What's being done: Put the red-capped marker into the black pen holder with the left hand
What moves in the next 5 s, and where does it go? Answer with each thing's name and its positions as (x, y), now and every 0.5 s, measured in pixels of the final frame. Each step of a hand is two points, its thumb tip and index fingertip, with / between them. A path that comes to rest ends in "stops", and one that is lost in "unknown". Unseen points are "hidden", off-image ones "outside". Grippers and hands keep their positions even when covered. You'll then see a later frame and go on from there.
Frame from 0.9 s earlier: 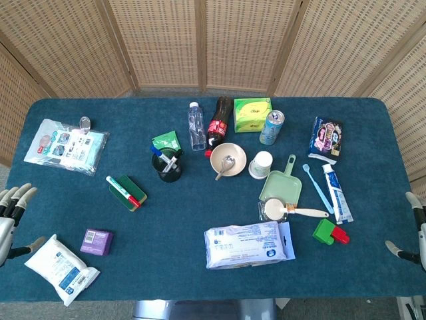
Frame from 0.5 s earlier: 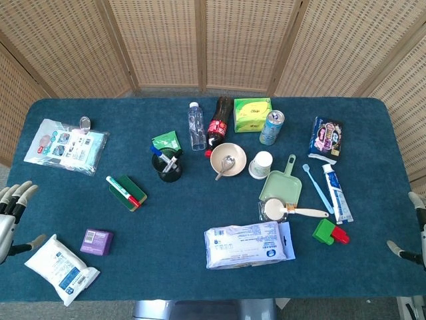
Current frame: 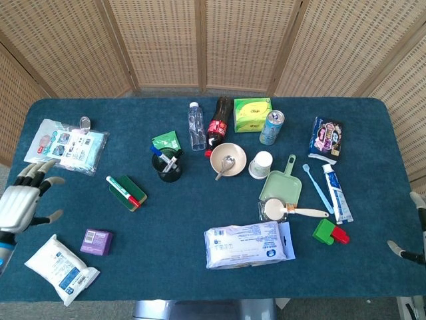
red-capped marker: (124, 192) (124, 192) (124, 192) (124, 192) (124, 192) (124, 192) (125, 192) (127, 189) (131, 172) (149, 159) (159, 159)
left hand: (62, 212)/(65, 181) (86, 203)/(93, 179) (103, 197)/(110, 177) (113, 198)/(121, 178) (119, 198)/(129, 180) (124, 199)/(134, 181) (124, 198)/(135, 182) (126, 195)/(133, 181) (133, 180)/(134, 168) (154, 163)/(151, 153) (162, 161)/(158, 152)
right hand: (388, 241)/(411, 193) (389, 241)/(412, 193) (392, 241)/(416, 193) (393, 241)/(418, 193) stops

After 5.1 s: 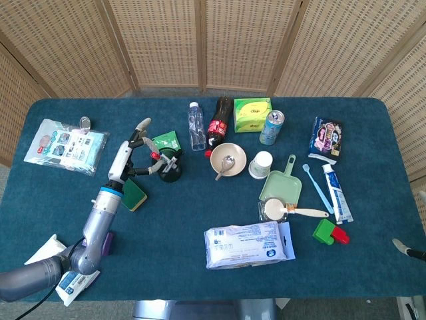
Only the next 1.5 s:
red-capped marker: (160, 159) (164, 162) (166, 167) (165, 169)
left hand: (163, 161)/(158, 153) (165, 160)/(162, 148) (162, 160)/(160, 137) (156, 161)/(153, 129)

